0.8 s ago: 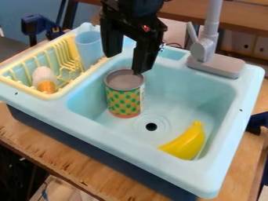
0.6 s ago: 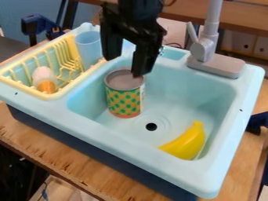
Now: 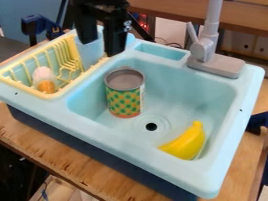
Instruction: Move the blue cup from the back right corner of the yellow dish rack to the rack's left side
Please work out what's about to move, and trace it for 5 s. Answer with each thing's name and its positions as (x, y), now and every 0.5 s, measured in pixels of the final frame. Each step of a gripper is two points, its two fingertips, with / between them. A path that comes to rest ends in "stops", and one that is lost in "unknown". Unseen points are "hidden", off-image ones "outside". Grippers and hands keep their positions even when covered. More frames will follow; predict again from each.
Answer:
light blue plastic cup: (90, 52) (90, 52) (90, 52) (90, 52) (90, 52) (88, 51) (84, 40) (76, 31) (69, 35) (62, 39) (62, 43)
black robot gripper: (88, 42)/(114, 55) (84, 29)/(108, 41) (79, 34)/(102, 45) (83, 38)/(105, 48) (86, 44)/(106, 53) (89, 49)/(101, 55) (88, 38)/(94, 41) (80, 28)/(85, 31) (73, 32)/(79, 35) (66, 36)/(72, 39) (67, 40)/(73, 43)

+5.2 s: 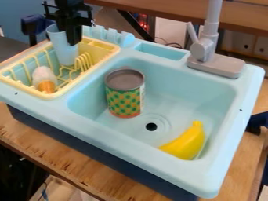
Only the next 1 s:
black robot gripper: (68, 42)/(74, 44) (64, 39)/(81, 44) (60, 30)/(85, 33)

